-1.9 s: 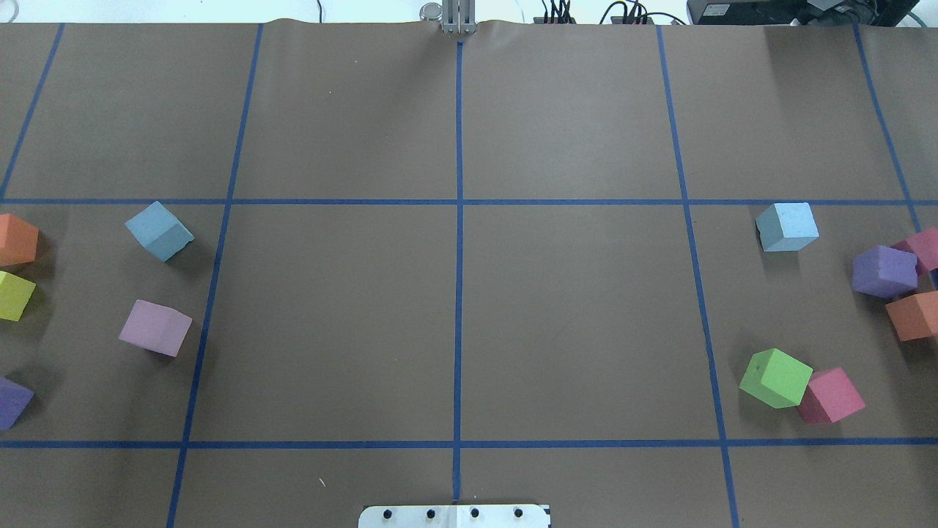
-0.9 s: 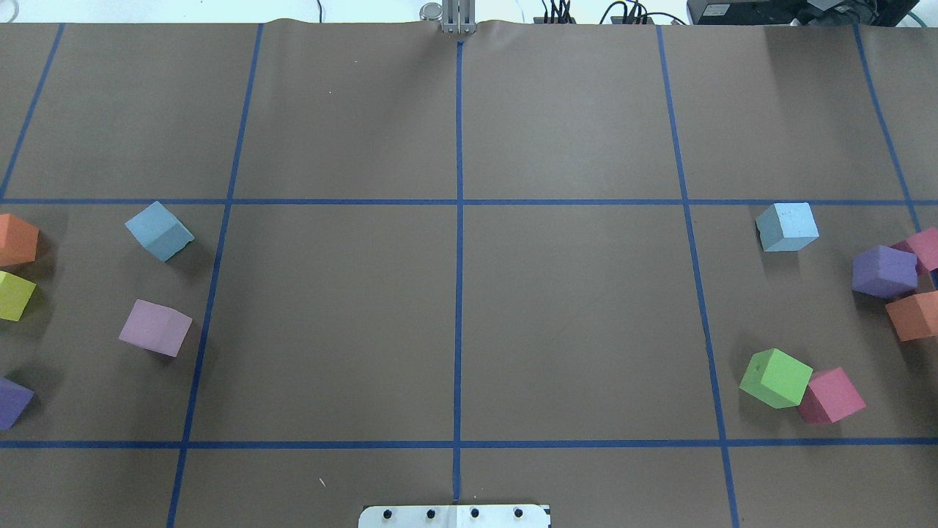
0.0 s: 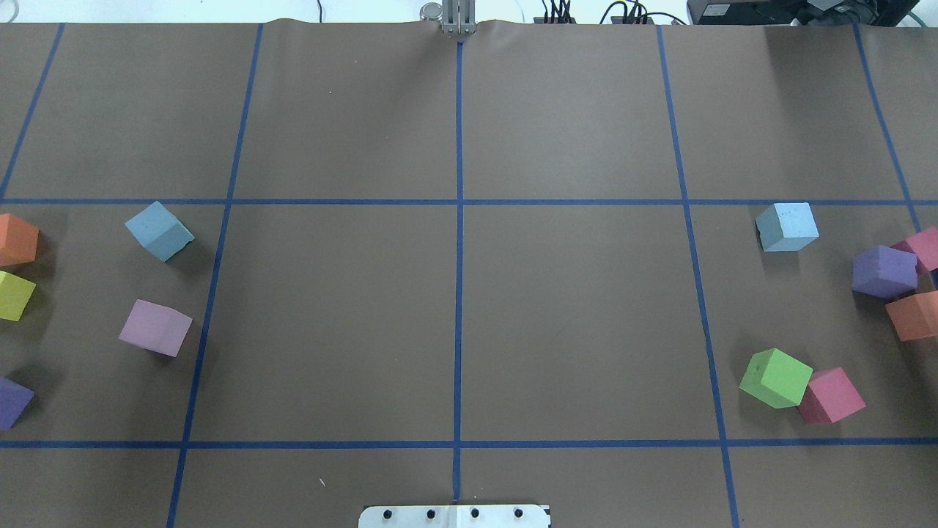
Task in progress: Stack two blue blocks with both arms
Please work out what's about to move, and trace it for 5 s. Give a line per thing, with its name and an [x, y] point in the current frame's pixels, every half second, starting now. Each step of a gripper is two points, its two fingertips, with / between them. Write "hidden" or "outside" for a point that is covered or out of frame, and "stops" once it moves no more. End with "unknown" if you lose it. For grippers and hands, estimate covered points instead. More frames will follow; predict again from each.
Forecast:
light blue block: [787, 226] [787, 226] [787, 226] [789, 227] [787, 226] [722, 195] [599, 190] [496, 245] [444, 272] [457, 269] [463, 268]
robot's right gripper: outside [813, 177]/[863, 167] [773, 212]/[822, 200] [775, 230]/[824, 218] [772, 241]/[813, 230] [720, 207]/[749, 199] [576, 202]/[607, 196] [450, 261]/[484, 261] [427, 286]/[461, 287] [441, 277]/[474, 277] [439, 278]/[487, 279]

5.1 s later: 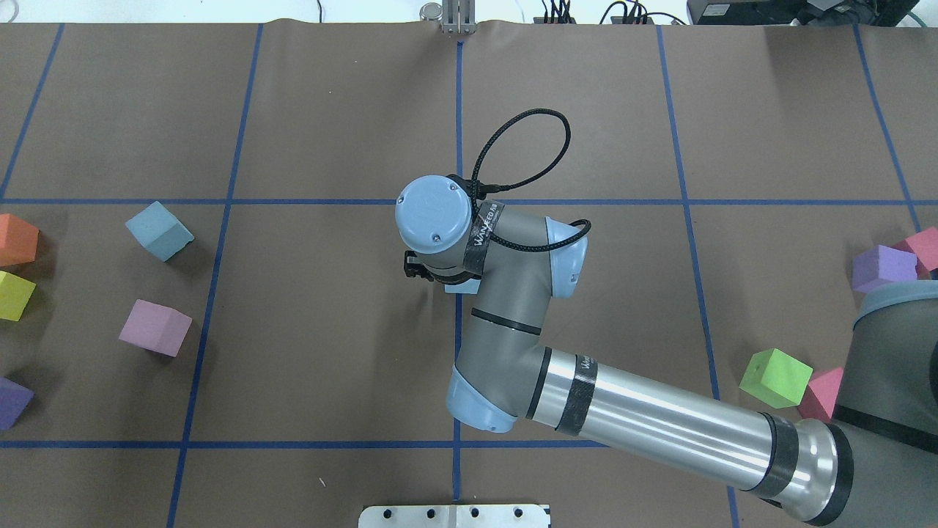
robot's left gripper: outside outside outside outside outside [22, 136]/[51, 170] [77, 154]/[102, 187] [116, 170]/[143, 201] [137, 188]/[163, 219] [147, 205]/[173, 236] [147, 215]/[173, 245]
robot's right gripper: [435, 277]/[487, 278] [437, 246]/[493, 247] [528, 160]/[588, 158] [665, 109]/[726, 102] [857, 127]/[918, 108] outside outside outside stops

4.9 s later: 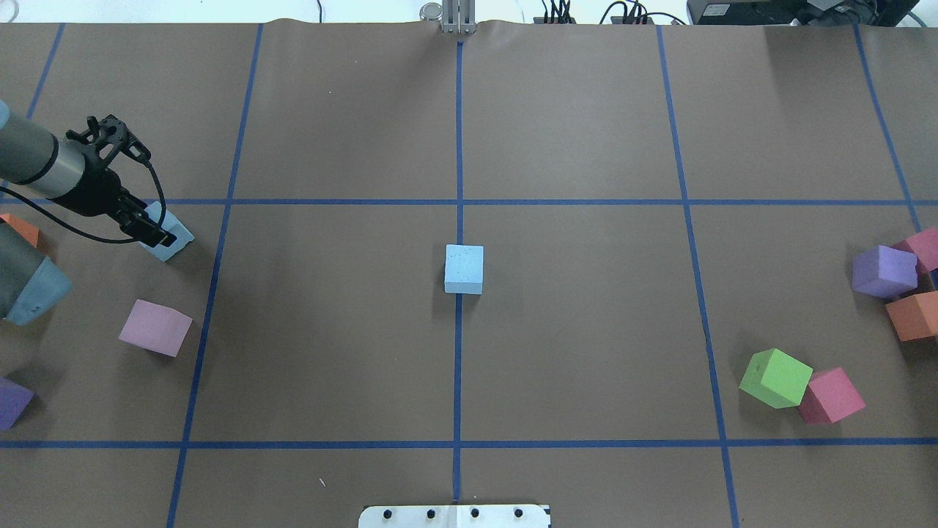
light blue block: [161, 232] [166, 228] [200, 198] [301, 183] [403, 221] [465, 255] stops
robot's left gripper: [146, 212]/[173, 242] [155, 224]/[174, 245] [191, 199]/[210, 213] [288, 177]/[316, 181] [406, 226]/[440, 227] [454, 257]/[488, 258] [447, 259]/[480, 262] [449, 258]/[482, 261] [446, 256]/[487, 260] [439, 240]/[497, 245] [371, 182]/[430, 191]

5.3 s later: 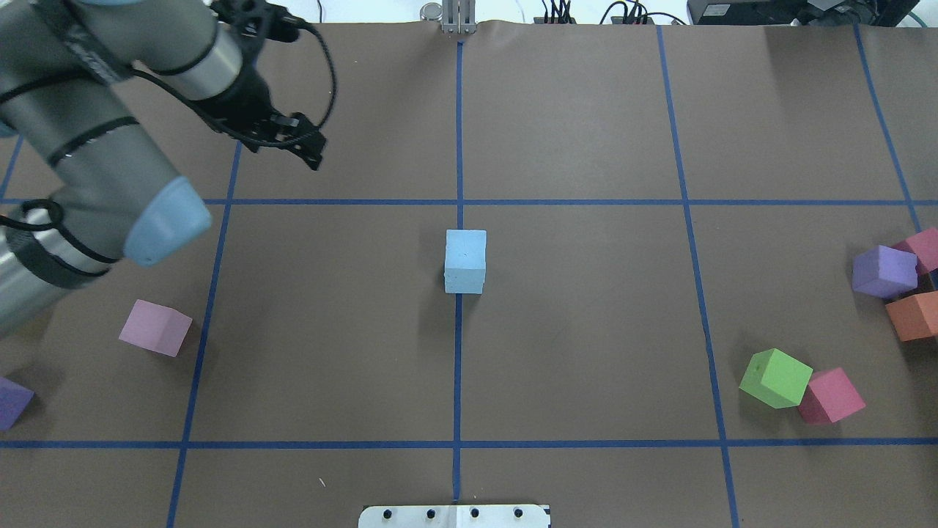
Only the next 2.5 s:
robot's left gripper: [265, 150]/[320, 166] [20, 103]/[62, 136] outside outside outside outside

